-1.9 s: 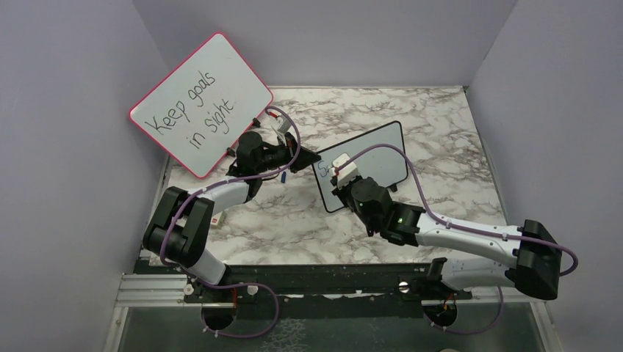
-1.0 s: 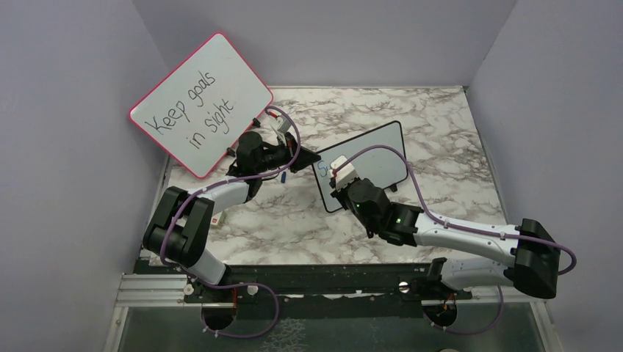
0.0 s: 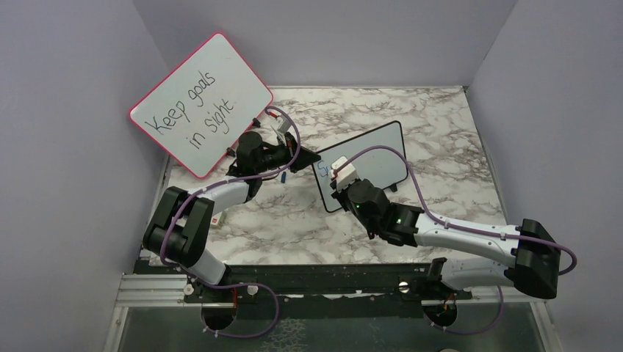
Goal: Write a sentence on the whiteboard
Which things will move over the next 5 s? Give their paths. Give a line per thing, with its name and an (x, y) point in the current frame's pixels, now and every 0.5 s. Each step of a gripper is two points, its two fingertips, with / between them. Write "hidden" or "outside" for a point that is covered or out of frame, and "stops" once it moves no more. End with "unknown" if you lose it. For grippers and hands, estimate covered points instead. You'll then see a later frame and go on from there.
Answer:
white marker pen: (334, 185) (335, 182) (336, 182) (337, 183) (337, 183) (338, 180) (340, 178) (341, 179) (345, 178) (349, 175) (349, 172)
robot's right gripper: (337, 182)/(340, 180) (338, 178)/(340, 176) (340, 178)/(343, 176) (341, 183)/(344, 181) (341, 182)/(344, 180) (341, 177)/(344, 175) (343, 175)/(346, 173) (346, 180)/(349, 178) (347, 179)/(350, 178) (349, 172)/(352, 171) (347, 172)/(350, 170)

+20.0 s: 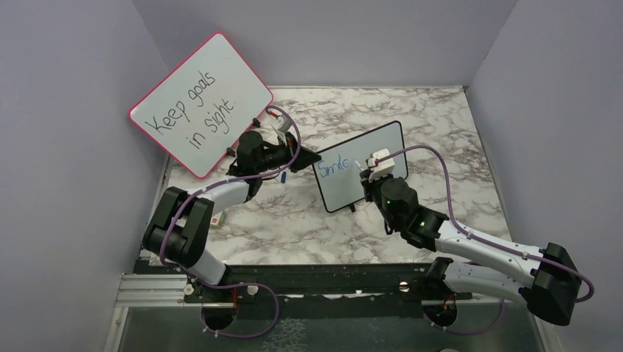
small black-framed whiteboard: (361, 165) (361, 165) (361, 165) (361, 165) (361, 165) (361, 165) (361, 165) (360, 163) (353, 167) (349, 168) (347, 169)
robot's left gripper: (321, 155)/(321, 155) (321, 156)/(321, 156) (321, 156)/(321, 156) (321, 155)/(321, 155) (317, 156)/(320, 158) (316, 181)/(320, 183) (320, 185)/(323, 187) (327, 185)/(327, 185) (317, 190)/(317, 190) (310, 193)/(314, 194) (301, 158)/(310, 161)

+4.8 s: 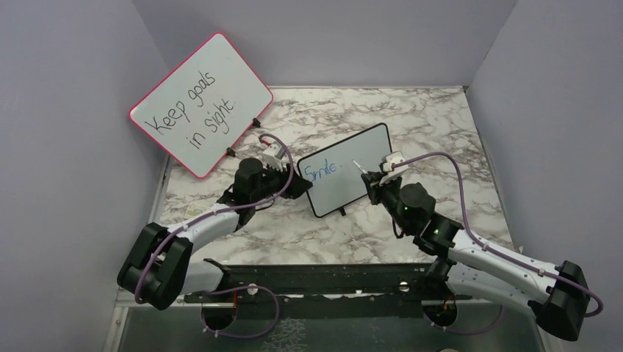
white marker pen: (364, 173) (364, 173) (367, 163) (367, 158) (365, 158) (362, 160) (361, 162) (358, 162) stops
robot's left gripper: (303, 179)/(312, 183) (303, 138)/(313, 141) (312, 153)/(320, 157) (323, 146)/(329, 150) (330, 148)/(330, 148) stops
robot's right gripper: (363, 173)/(366, 172) (363, 173)/(366, 172) (367, 162)/(370, 160) (366, 164)/(370, 162) (363, 161)/(366, 160) (362, 166)/(365, 164) (359, 164)/(362, 162) stops

